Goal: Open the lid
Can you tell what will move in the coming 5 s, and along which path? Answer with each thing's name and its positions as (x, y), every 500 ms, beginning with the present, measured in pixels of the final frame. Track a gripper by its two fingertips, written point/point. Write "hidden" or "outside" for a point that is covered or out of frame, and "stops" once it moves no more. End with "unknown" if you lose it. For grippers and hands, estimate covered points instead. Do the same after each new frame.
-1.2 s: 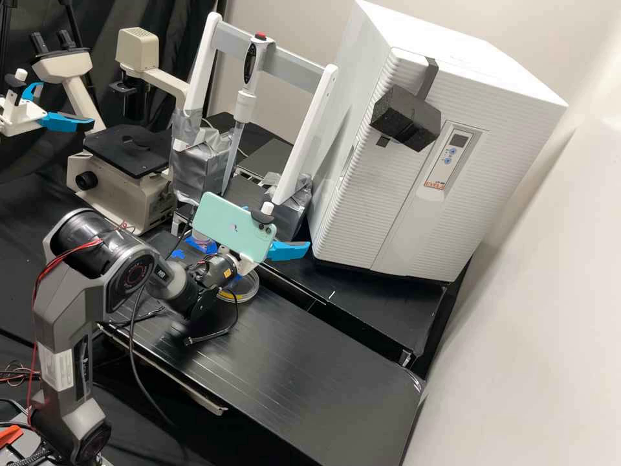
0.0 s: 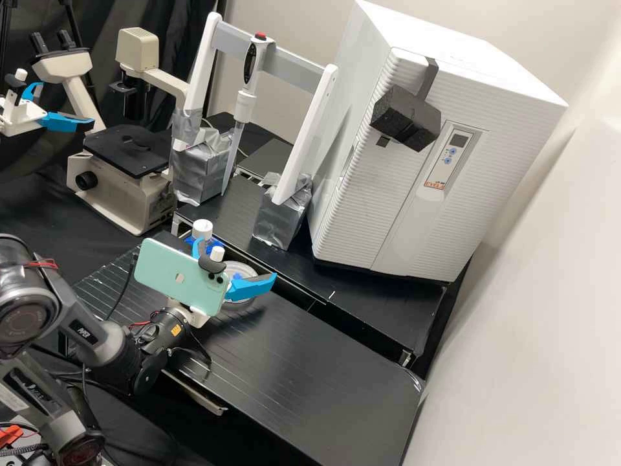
clear petri dish lid: (234, 282) (234, 282) (234, 282) (234, 282) (234, 274) (254, 276) (285, 292) (297, 313) (291, 320) stops
robot's right gripper: (280, 281)/(230, 252) (278, 285)/(243, 264) (279, 287)/(244, 266) (278, 286)/(243, 265) (277, 283)/(242, 261) (288, 277)/(253, 252) (327, 312)/(297, 280) (341, 335)/(313, 300) (333, 339)/(305, 305) (336, 347)/(295, 300) (331, 335)/(288, 290)

